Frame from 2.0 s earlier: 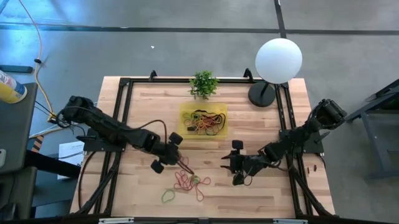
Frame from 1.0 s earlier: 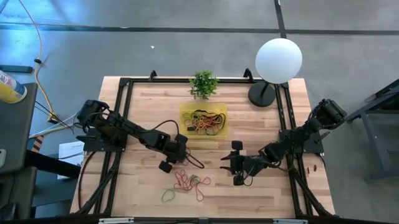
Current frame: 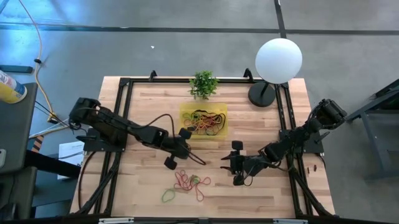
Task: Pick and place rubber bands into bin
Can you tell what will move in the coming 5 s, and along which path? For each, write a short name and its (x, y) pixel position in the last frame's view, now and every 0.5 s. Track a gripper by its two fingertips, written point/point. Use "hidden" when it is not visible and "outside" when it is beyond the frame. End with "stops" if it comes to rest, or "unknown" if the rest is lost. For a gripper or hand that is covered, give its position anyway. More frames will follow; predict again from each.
red rubber band: (188, 151) (191, 136) (194, 127) (197, 122) stops
robot's left gripper: (190, 152)/(189, 152) (193, 135)/(193, 135) (195, 114)/(195, 114) (196, 115)/(196, 117) (187, 132)/(184, 139) (170, 154)/(168, 160) (166, 159)/(164, 165) stops
robot's right gripper: (221, 167)/(221, 160) (221, 166)/(221, 160) (221, 166)/(221, 160) (221, 166)/(221, 160) (215, 173)/(214, 167) (206, 180)/(204, 174) (201, 180)/(199, 174) (200, 180)/(198, 174) stops

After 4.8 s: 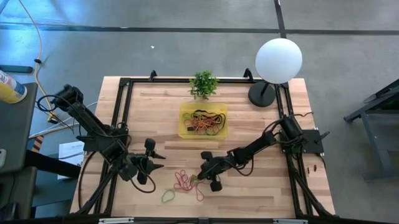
red rubber band: (187, 184) (186, 182) (195, 174) (200, 144) (201, 128) (201, 122) stops
robot's left gripper: (165, 159)/(164, 165) (165, 159)/(164, 165) (165, 158)/(164, 164) (165, 157)/(164, 164) (165, 157)/(164, 163) (165, 157)/(164, 163) (165, 159)/(164, 165) (173, 167)/(170, 173) (178, 170)/(175, 175) (178, 174)/(177, 177) (184, 171)/(184, 171)
robot's right gripper: (198, 178)/(198, 177) (196, 175)/(196, 175) (196, 164)/(196, 164) (200, 135)/(200, 135) (202, 111)/(202, 111) (202, 115)/(202, 115) (201, 125)/(201, 118) (200, 153)/(198, 146) (204, 169)/(202, 162) (206, 172)/(204, 165) (210, 173)/(208, 166)

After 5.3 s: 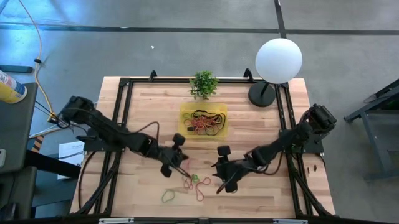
red rubber band: (187, 167) (193, 138) (195, 125) (194, 122) (194, 123) stops
robot's left gripper: (188, 158)/(188, 158) (195, 132)/(195, 132) (198, 112)/(198, 112) (194, 113)/(194, 113) (193, 112)/(193, 114) (191, 126)/(188, 134) (181, 154)/(177, 162) (169, 165)/(167, 174) (166, 163)/(165, 172) stops
robot's right gripper: (213, 174)/(211, 167) (213, 175)/(212, 168) (213, 174)/(212, 167) (213, 173)/(212, 166) (213, 173)/(212, 166) (211, 180)/(210, 173) (208, 183)/(206, 177) (206, 182)/(204, 176) (205, 183)/(203, 178) (204, 180)/(204, 179) (204, 174)/(204, 174)

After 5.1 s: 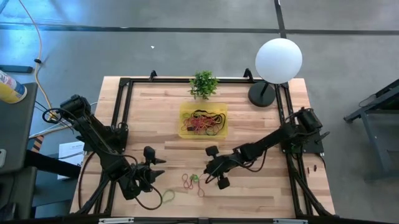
red rubber band: (202, 185) (201, 169) (200, 145) (202, 126) (204, 123) stops
robot's left gripper: (166, 162)/(165, 171) (166, 162)/(165, 171) (166, 162)/(165, 170) (166, 162)/(165, 170) (166, 161)/(164, 170) (166, 161)/(165, 170) (166, 162)/(165, 170) (169, 181)/(165, 190) (174, 188)/(170, 196) (170, 183)/(167, 192) (174, 188)/(172, 193)
robot's right gripper: (204, 173)/(204, 173) (204, 162)/(204, 162) (204, 145)/(204, 145) (204, 120)/(204, 120) (207, 114)/(207, 114) (209, 119)/(209, 114) (206, 138)/(205, 130) (205, 158)/(203, 150) (207, 160)/(206, 152) stops

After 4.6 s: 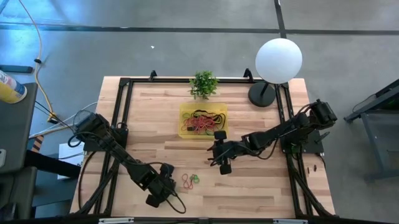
robot's left gripper: (171, 183)/(167, 192) (174, 190)/(172, 193) (173, 189)/(171, 193) (173, 187)/(170, 193) (172, 188)/(172, 188) (173, 183)/(173, 183) (173, 179)/(173, 179) (174, 174)/(172, 178) (177, 169)/(174, 174) (176, 171)/(174, 174) (176, 173)/(176, 173)

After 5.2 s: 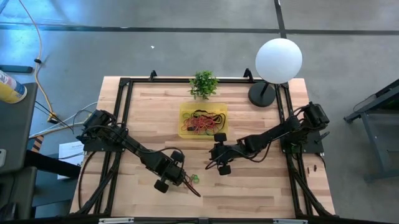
robot's left gripper: (176, 172)/(176, 172) (179, 167)/(179, 167) (180, 163)/(180, 163) (186, 149)/(186, 149) (194, 121)/(194, 121) (202, 108)/(202, 108) (201, 112)/(201, 112) (204, 109)/(201, 116) (195, 121)/(189, 129) (172, 150)/(168, 158) (168, 160)/(165, 169)
robot's right gripper: (210, 159)/(209, 153) (210, 159)/(209, 153) (210, 159)/(209, 153) (210, 159)/(209, 153) (212, 160)/(212, 155) (211, 161)/(211, 155) (210, 160)/(210, 154) (211, 160)/(211, 154) (209, 166)/(208, 160) (206, 179)/(203, 173) (198, 182)/(196, 176)

